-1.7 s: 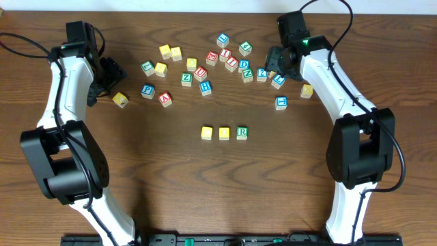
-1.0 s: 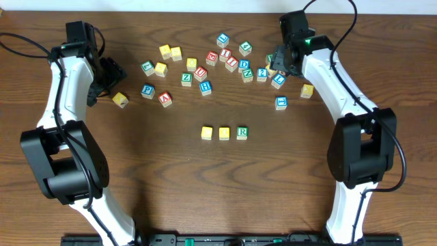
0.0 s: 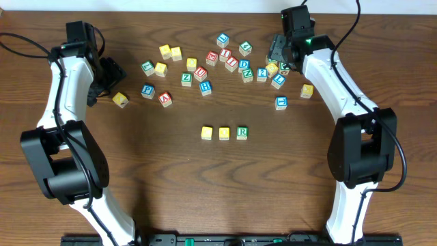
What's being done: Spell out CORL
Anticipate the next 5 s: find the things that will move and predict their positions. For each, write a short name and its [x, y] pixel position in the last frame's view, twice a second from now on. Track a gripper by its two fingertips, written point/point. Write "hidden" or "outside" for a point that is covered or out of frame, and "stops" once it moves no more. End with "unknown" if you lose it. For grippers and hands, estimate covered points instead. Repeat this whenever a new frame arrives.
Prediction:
robot's right gripper: [275, 49]/[296, 56] [270, 60]/[292, 66] [270, 70]/[293, 72] [266, 76]/[288, 76] [267, 89]/[289, 89] [267, 96]/[289, 95] [269, 91]/[290, 94] [288, 82]/[311, 91] [298, 78]/[320, 90] [295, 77]/[318, 88] [295, 76]/[318, 88]

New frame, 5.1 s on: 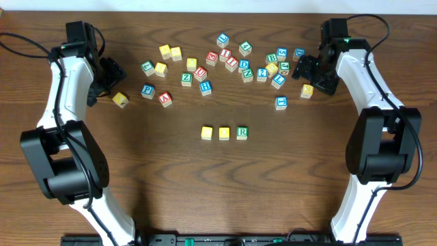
robot's right gripper: [295, 76]/[318, 88] [294, 76]/[317, 87] [289, 75]/[311, 87] [289, 75]/[311, 87] [290, 61]/[311, 72] [285, 45]/[304, 55] [268, 66]/[287, 72] [269, 75]/[286, 81] [267, 74]/[287, 81] [273, 75]/[291, 84] [273, 79]/[289, 86]

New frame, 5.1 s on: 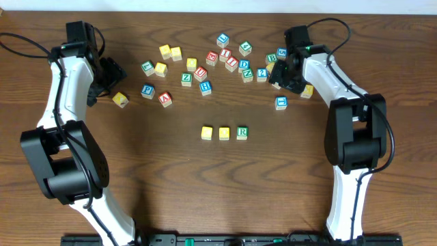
blue L letter block: [278, 81] [279, 83] [279, 80] [278, 86] [273, 105] [267, 122] [262, 139] stops
robot's right gripper: [273, 80]/[288, 86] [276, 78]/[284, 82] [277, 79]/[284, 82] [275, 69]/[282, 72] [260, 107]/[268, 109] [258, 127]/[266, 127] [257, 136]/[264, 136] [256, 134]/[263, 135] [256, 136]/[264, 137] stops

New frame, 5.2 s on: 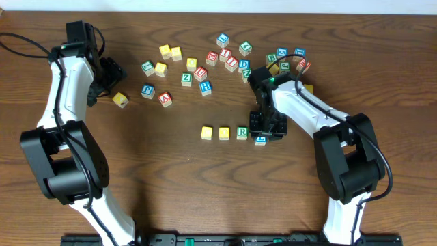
robot's right gripper: [255, 139]/[268, 140] [255, 134]/[261, 135] [259, 133]/[266, 134] [262, 131]/[269, 131] [258, 132]/[266, 133] [256, 133]/[268, 133] [256, 131]/[269, 132] [258, 131]/[267, 131] [252, 130]/[272, 130] [252, 124]/[271, 125] [274, 89]/[305, 95]

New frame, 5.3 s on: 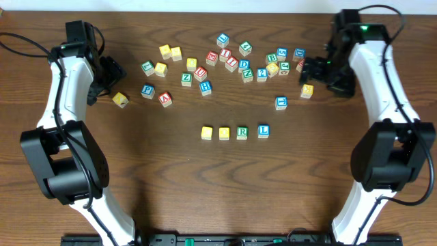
robot's left gripper: [96, 96]/[117, 78] [134, 96]/[152, 76] [185, 110]/[212, 106] [212, 115]/[238, 115] [229, 131]/[248, 131] [231, 129]/[248, 129] [233, 130]/[250, 129] [235, 131]/[251, 130] [234, 133]/[248, 133] [237, 136]/[249, 136] [239, 135]/[249, 134]
robot's right gripper: [304, 83]/[335, 94] [316, 83]/[348, 93] [313, 90]/[343, 100] [324, 95]/[355, 108] [357, 89]/[388, 108] stops

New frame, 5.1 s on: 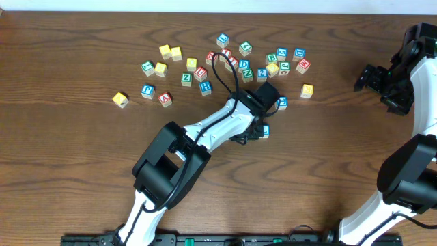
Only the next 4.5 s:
robot's left gripper: [239, 134]/[248, 134] [238, 134]/[248, 134] [236, 134]/[250, 134] [236, 134]/[250, 134] [236, 129]/[250, 129] [217, 107]/[233, 105] [134, 120]/[148, 113] [157, 122]/[166, 118] [155, 132]/[171, 126] [155, 131]/[171, 124]
robot's right gripper: [357, 89]/[388, 107] [357, 89]/[388, 107] [357, 89]/[388, 107] [357, 89]/[388, 107] [357, 89]/[388, 107] [357, 89]/[388, 107] [362, 90]/[395, 108] [346, 83]/[371, 105] [269, 120]/[279, 122] [269, 134]/[271, 134]

